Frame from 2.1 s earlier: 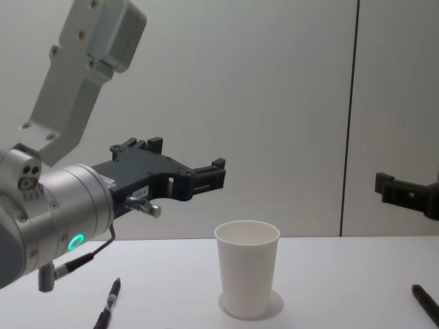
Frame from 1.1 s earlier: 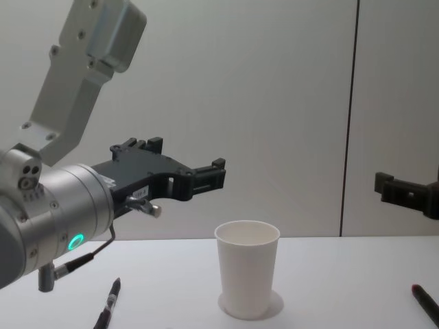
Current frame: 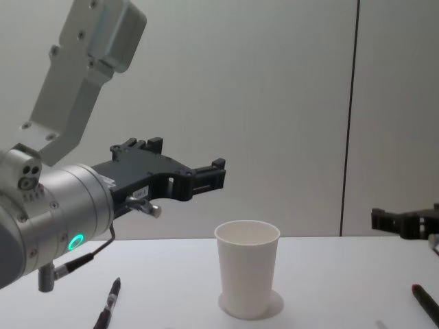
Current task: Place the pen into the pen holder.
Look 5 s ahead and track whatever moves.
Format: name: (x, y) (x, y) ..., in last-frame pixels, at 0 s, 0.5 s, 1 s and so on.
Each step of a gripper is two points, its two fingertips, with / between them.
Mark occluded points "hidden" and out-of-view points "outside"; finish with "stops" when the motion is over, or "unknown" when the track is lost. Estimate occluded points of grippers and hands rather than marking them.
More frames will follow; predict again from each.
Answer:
black marker with red ends: (436, 316) (436, 316) (436, 316) (436, 316) (432, 319) (429, 319) (421, 299) (410, 257) (389, 205) (349, 163) (295, 143)
right gripper: (376, 217)/(438, 210) (380, 249)/(438, 245) (383, 275)/(438, 272) (389, 294)/(438, 291) (401, 298)/(430, 296) (405, 300)/(421, 297) (396, 277)/(412, 274) (385, 233)/(401, 229) (365, 179)/(381, 173) (325, 134)/(341, 129) (273, 114)/(289, 109)

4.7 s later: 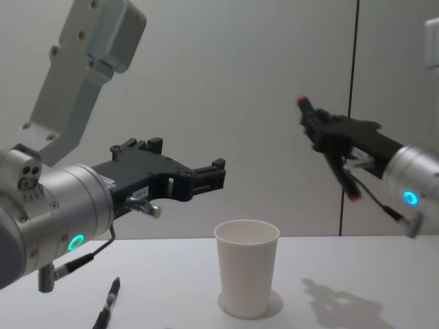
black marker with red ends: (329, 149) (279, 145) (252, 154) (245, 163) (245, 169) (246, 169) (244, 171) (241, 173) (241, 167) (240, 156) (241, 217)
right gripper: (305, 119)/(322, 114) (257, 116)/(273, 111) (230, 126)/(245, 121) (221, 136)/(236, 131) (219, 142)/(234, 136) (221, 142)/(235, 136) (220, 145)/(234, 140) (217, 147)/(231, 142) (216, 140)/(231, 135) (216, 128)/(231, 123) (213, 125)/(236, 117)

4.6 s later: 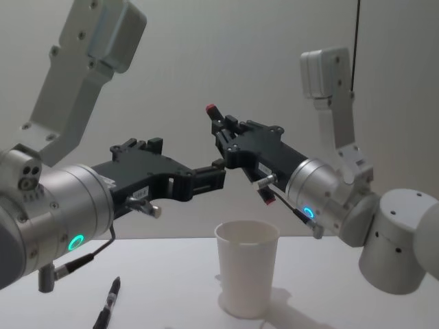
black marker with red ends: (240, 154) (242, 232) (249, 251) (255, 253) stops
right gripper: (215, 126)/(230, 121) (212, 125)/(237, 116) (210, 121)/(248, 109) (212, 115)/(260, 101) (228, 104)/(277, 95) (250, 94)/(299, 91) (256, 91)/(306, 90) (258, 85)/(308, 84) (276, 89)/(330, 89) (312, 119)/(370, 116) (346, 146)/(406, 142)

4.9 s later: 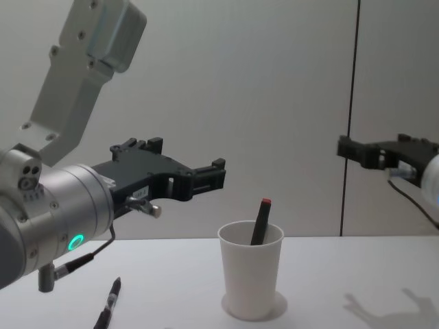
left gripper: (157, 143)/(220, 164) (157, 143)/(220, 164) (155, 144)/(218, 165) (141, 161)/(203, 176) (121, 192)/(180, 201) (102, 228)/(160, 235) (88, 259)/(145, 266) (89, 275)/(136, 282) (89, 290)/(127, 298) (95, 301)/(120, 308) (104, 304)/(117, 309)
right gripper: (342, 143)/(403, 139) (360, 158)/(421, 154) (375, 171)/(435, 166) (378, 173)/(437, 168) stops

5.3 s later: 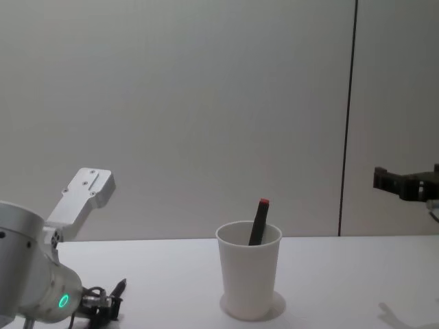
black ballpoint pen: (108, 308) (114, 295) (117, 253) (128, 203) (155, 156) (186, 118) (218, 93) (249, 75) (263, 67) (267, 66) (268, 66)
left gripper: (105, 306)/(117, 310) (116, 289)/(127, 293) (118, 253)/(130, 257) (126, 208)/(137, 213) (142, 161)/(155, 167) (168, 127)/(181, 134) (196, 105)/(209, 115) (222, 90)/(234, 104) (233, 84)/(245, 101) (236, 83)/(248, 100) (237, 82)/(249, 100)
right gripper: (378, 175)/(438, 169) (378, 175)/(438, 169) (378, 175)/(438, 169) (378, 175)/(438, 169) (378, 175)/(438, 169) (378, 175)/(438, 169) (377, 174)/(437, 169) (375, 172)/(434, 167) (359, 161)/(416, 157) (341, 146)/(393, 141) (329, 124)/(374, 120)

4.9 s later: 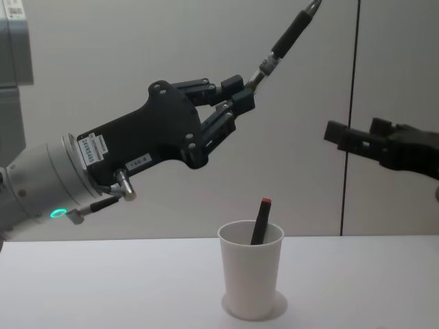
black ballpoint pen: (268, 66) (268, 66) (268, 66) (268, 66) (268, 66) (269, 66) (270, 65) (270, 64) (270, 63) (282, 71) (298, 92)
left gripper: (237, 82)/(249, 100) (237, 82)/(249, 100) (237, 82)/(249, 100) (237, 82)/(249, 100) (237, 82)/(249, 100) (237, 82)/(250, 101) (237, 81)/(252, 102) (235, 77)/(258, 107) (229, 69)/(266, 117) (227, 67)/(268, 120) (227, 67)/(268, 120)
right gripper: (330, 131)/(377, 126) (324, 98)/(361, 96) (316, 65)/(344, 71) (289, 43)/(316, 52) (275, 29)/(308, 44) (267, 20)/(300, 39) (270, 21)/(294, 35) (271, 21)/(289, 32) (271, 20)/(290, 32) (281, 31)/(300, 39) (294, 59)/(313, 60)

